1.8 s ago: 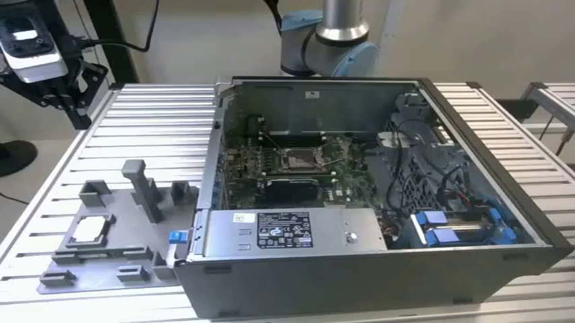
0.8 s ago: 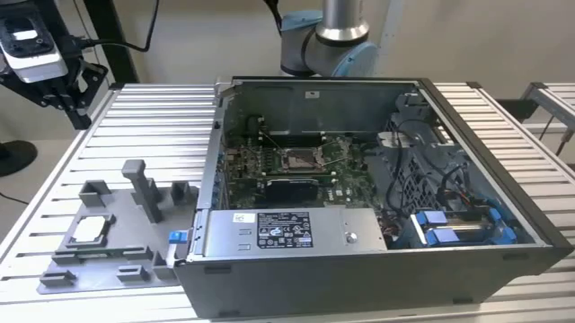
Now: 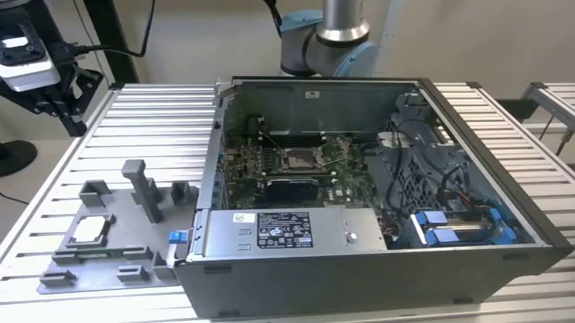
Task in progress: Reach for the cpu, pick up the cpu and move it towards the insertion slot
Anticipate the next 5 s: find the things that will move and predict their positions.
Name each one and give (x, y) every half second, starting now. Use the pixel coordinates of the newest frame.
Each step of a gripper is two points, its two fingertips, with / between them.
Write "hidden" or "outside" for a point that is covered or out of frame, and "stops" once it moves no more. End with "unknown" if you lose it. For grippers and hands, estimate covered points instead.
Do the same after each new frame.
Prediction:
black two-finger gripper: (75, 135)/(83, 134) (64, 137)/(72, 136) (54, 139)/(63, 137) (47, 139)/(64, 138) (43, 139)/(66, 139) (41, 140)/(69, 139) (38, 141)/(73, 140) (36, 140)/(75, 139) (35, 142)/(77, 140) (37, 145)/(77, 144) (38, 153)/(78, 151)

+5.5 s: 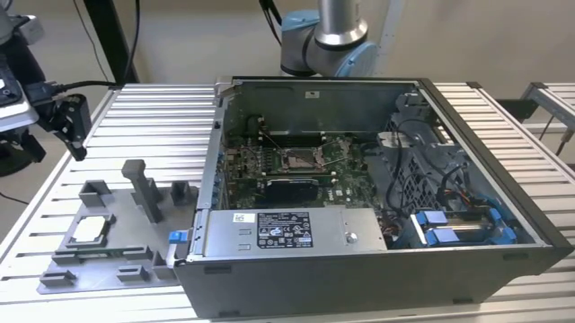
black two-finger gripper: (40, 161)/(79, 159) (41, 166)/(81, 164) (43, 172)/(83, 170) (45, 178)/(85, 176) (46, 184)/(87, 183) (49, 190)/(89, 188) (51, 195)/(90, 193) (53, 199)/(92, 197) (55, 202)/(93, 200) (57, 206)/(94, 204) (60, 210)/(97, 208)

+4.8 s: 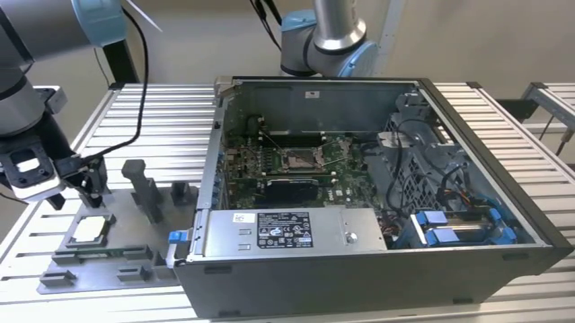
silver square CPU: (89, 229) (89, 229) (89, 229) (89, 229) (89, 229) (89, 229) (89, 229) (89, 229) (87, 226) (82, 220) (77, 214)
black two-finger gripper: (58, 208)/(95, 206) (61, 212)/(98, 210) (63, 216)/(99, 214) (64, 220)/(100, 218) (66, 224)/(102, 222) (68, 228)/(104, 226) (70, 231)/(106, 230) (72, 233)/(105, 231) (71, 232)/(103, 230) (66, 226)/(99, 224) (61, 220)/(94, 218)

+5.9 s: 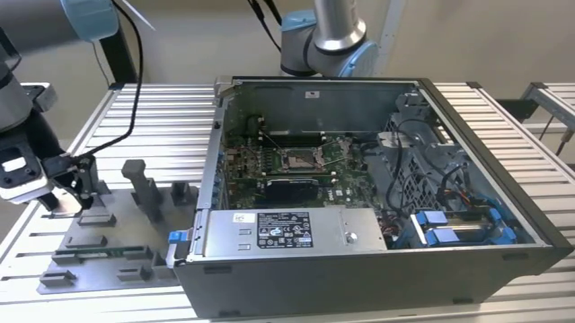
silver square CPU: (67, 203) (57, 193) (49, 183) (41, 175) (32, 165) (21, 151) (11, 137) (4, 125) (1, 118) (16, 118) (35, 117)
black two-finger gripper: (52, 209)/(85, 207) (42, 198)/(77, 196) (33, 187)/(69, 185) (26, 179)/(63, 177) (16, 168)/(56, 167) (5, 155)/(47, 153) (0, 142)/(38, 140) (0, 130)/(29, 128) (0, 123)/(26, 121) (6, 122)/(43, 121) (17, 121)/(62, 120)

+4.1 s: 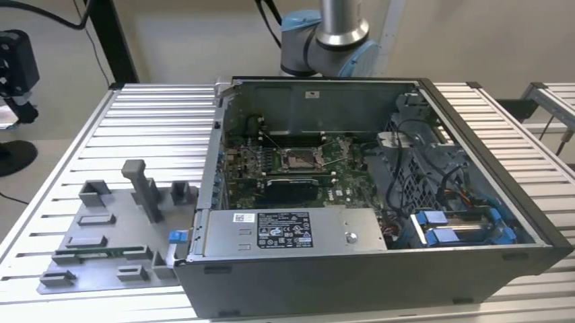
silver square CPU: (1, 118) (20, 118) (39, 117) (57, 117) (78, 116) (100, 116) (120, 116) (139, 115) (160, 115) (177, 115) (194, 115)
black two-finger gripper: (0, 123)/(27, 121) (7, 122)/(47, 120) (21, 121)/(65, 120) (40, 120)/(82, 119) (61, 120)/(102, 119) (83, 120)/(123, 119) (102, 119)/(142, 119) (121, 119)/(160, 119) (142, 119)/(181, 119) (158, 118)/(198, 118) (175, 118)/(214, 118)

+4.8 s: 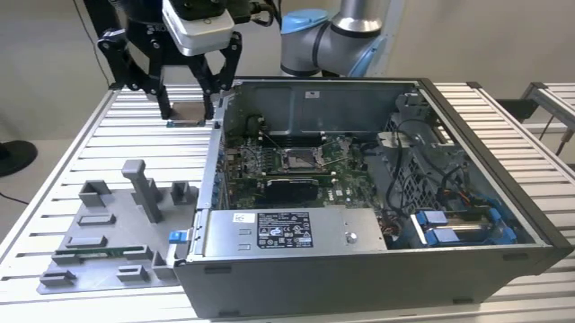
silver square CPU: (187, 115) (204, 114) (222, 114) (241, 113) (260, 113) (279, 112) (289, 110) (299, 109) (310, 107) (318, 105) (317, 98)
black two-finger gripper: (168, 118)/(208, 118) (185, 118)/(224, 118) (202, 117)/(242, 117) (221, 117)/(261, 117) (240, 117)/(280, 117) (259, 117)/(298, 117) (269, 115)/(308, 115) (280, 113)/(318, 113) (291, 112)/(328, 112) (299, 109)/(336, 109) (298, 103)/(335, 103)

